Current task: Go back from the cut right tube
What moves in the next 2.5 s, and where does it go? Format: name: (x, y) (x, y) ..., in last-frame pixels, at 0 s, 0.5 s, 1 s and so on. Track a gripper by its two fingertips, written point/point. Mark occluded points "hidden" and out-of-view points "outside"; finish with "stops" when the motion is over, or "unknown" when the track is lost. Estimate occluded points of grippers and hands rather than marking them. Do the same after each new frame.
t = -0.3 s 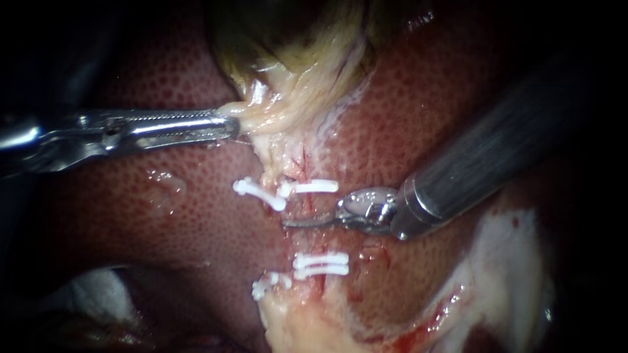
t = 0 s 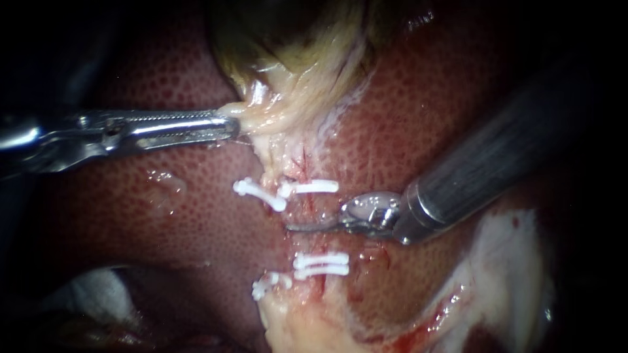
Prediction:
green-yellow gallbladder: (292, 71) (292, 71) (292, 71) (294, 70) (300, 70) (307, 72)
left gripper (forceps): (238, 122)/(238, 130) (238, 122)/(238, 130) (237, 122)/(237, 130) (248, 129)/(248, 138) (276, 142)/(276, 151) (297, 143)/(297, 153)
right gripper (scissors): (286, 227)/(286, 229) (295, 225)/(296, 252) (332, 208)/(334, 250) (384, 180)/(387, 226) (389, 175)/(393, 222) (388, 176)/(391, 223)

